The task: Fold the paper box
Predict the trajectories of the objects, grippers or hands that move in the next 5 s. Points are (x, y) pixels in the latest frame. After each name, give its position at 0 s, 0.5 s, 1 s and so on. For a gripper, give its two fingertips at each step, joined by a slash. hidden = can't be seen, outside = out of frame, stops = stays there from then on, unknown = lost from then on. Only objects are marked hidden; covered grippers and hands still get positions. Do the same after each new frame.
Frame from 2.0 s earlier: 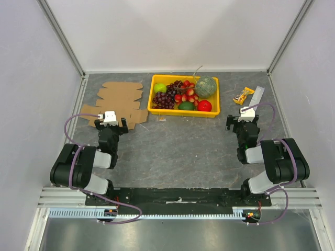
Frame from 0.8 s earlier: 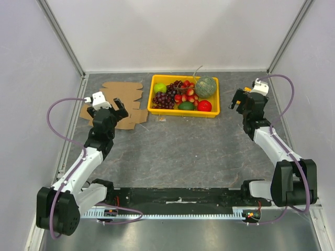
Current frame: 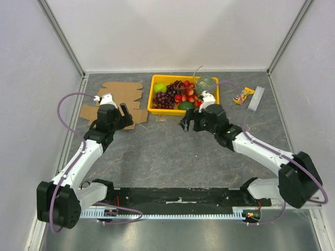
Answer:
brown cardboard box blank: (117, 105) (117, 105) (117, 105) (117, 105) (114, 108) (116, 115) (137, 119) (156, 138) (160, 138) (152, 141) (152, 142)
robot's left gripper: (117, 121)/(130, 117) (114, 124)/(128, 120) (113, 126)/(127, 124) (113, 127)/(127, 125) (113, 127)/(127, 125) (113, 126)/(125, 124) (115, 118)/(129, 119) (139, 113)/(148, 123) (152, 118)/(156, 132) (162, 115)/(165, 127) (169, 121)/(169, 121)
robot's right gripper: (180, 122)/(194, 120) (152, 127)/(163, 125) (143, 119)/(153, 119) (143, 116)/(150, 117) (143, 118)/(145, 118) (140, 121)/(140, 121) (157, 108)/(157, 108) (178, 117)/(178, 117) (178, 118)/(178, 118) (175, 122)/(175, 122) (175, 122)/(175, 122)

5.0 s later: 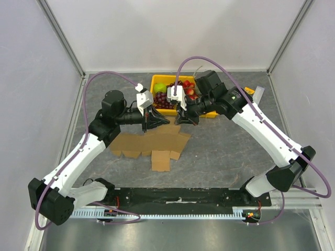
brown cardboard box blank: (152, 142) (152, 144) (155, 131) (156, 127) (157, 122) (156, 121) (153, 121) (153, 126) (167, 141) (175, 147) (179, 143)
robot's left gripper: (169, 121)/(169, 121) (167, 118)/(167, 118) (167, 107)/(167, 107) (166, 101)/(166, 101) (165, 94)/(165, 94) (165, 90)/(165, 90) (160, 83)/(160, 83) (152, 86)/(152, 86) (149, 109)/(149, 109) (150, 123)/(150, 123) (144, 121)/(148, 121)
robot's right gripper: (175, 122)/(175, 122) (186, 117)/(188, 105) (187, 132)/(190, 121) (182, 124)/(187, 112) (179, 121)/(180, 114) (177, 118)/(177, 115) (177, 117)/(177, 116) (183, 118)/(183, 118) (194, 129)/(194, 129) (197, 134)/(197, 134) (204, 134)/(204, 134)

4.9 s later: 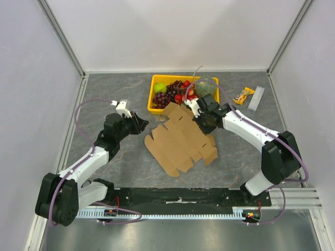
brown cardboard box blank: (181, 140) (177, 150) (174, 161) (173, 166) (173, 166) (172, 165) stops
robot's left gripper: (145, 122)/(148, 122) (148, 116)/(152, 116) (152, 118)/(155, 118) (157, 120)/(159, 121) (156, 123)/(159, 123) (157, 123)/(159, 124) (162, 124)/(163, 124) (160, 124)/(160, 124) (163, 130)/(163, 130) (165, 136)/(165, 136) (171, 135)/(171, 135)
robot's right gripper: (204, 132)/(204, 132) (201, 136)/(201, 136) (192, 146)/(192, 146) (189, 146)/(190, 146) (188, 148)/(190, 146) (189, 145)/(189, 145) stops

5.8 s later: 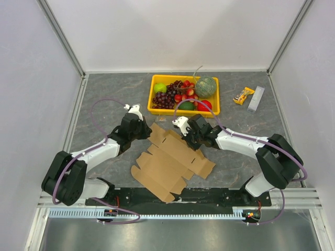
robot's left gripper: (151, 131)/(151, 131) (144, 139)/(144, 139) (147, 137)/(147, 137) (150, 142)/(150, 142) (152, 143)/(152, 143) (156, 145)/(156, 145) (162, 149)/(162, 149) (163, 153)/(163, 153) (165, 133)/(165, 133) (141, 115)/(141, 115) (143, 120)/(143, 120)

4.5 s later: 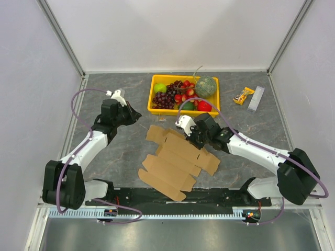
robot's left gripper: (141, 115)/(141, 115) (143, 121)/(143, 121) (153, 133)/(153, 133) (155, 136)/(156, 136) (156, 137)/(158, 137) (158, 138)/(159, 138) (158, 136)/(159, 136) (158, 139)/(159, 139) (157, 139)/(159, 140) (157, 143)/(160, 143) (158, 148)/(160, 148)

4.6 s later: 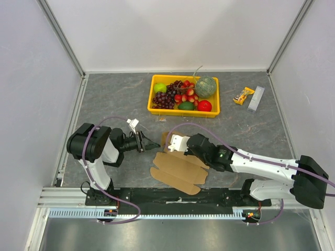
brown cardboard box blank: (182, 164) (181, 169) (180, 170) (179, 171) (177, 174) (174, 178) (171, 179) (167, 178) (165, 178) (164, 177) (168, 172)
robot's left gripper: (158, 146)/(160, 145) (158, 149)/(160, 148) (157, 152)/(159, 151) (159, 154)/(161, 154) (160, 151)/(163, 154) (156, 148)/(161, 151) (156, 151)/(162, 154) (156, 152)/(162, 155) (157, 152)/(162, 154) (158, 153)/(160, 154) (159, 152)/(159, 152)
robot's right gripper: (195, 139)/(195, 139) (193, 144)/(193, 144) (191, 146)/(191, 146) (189, 148)/(189, 148) (188, 151)/(188, 151) (185, 154)/(185, 154) (185, 156)/(185, 156) (183, 159)/(183, 158) (177, 165)/(177, 162) (174, 170)/(175, 163) (169, 170)/(173, 159)

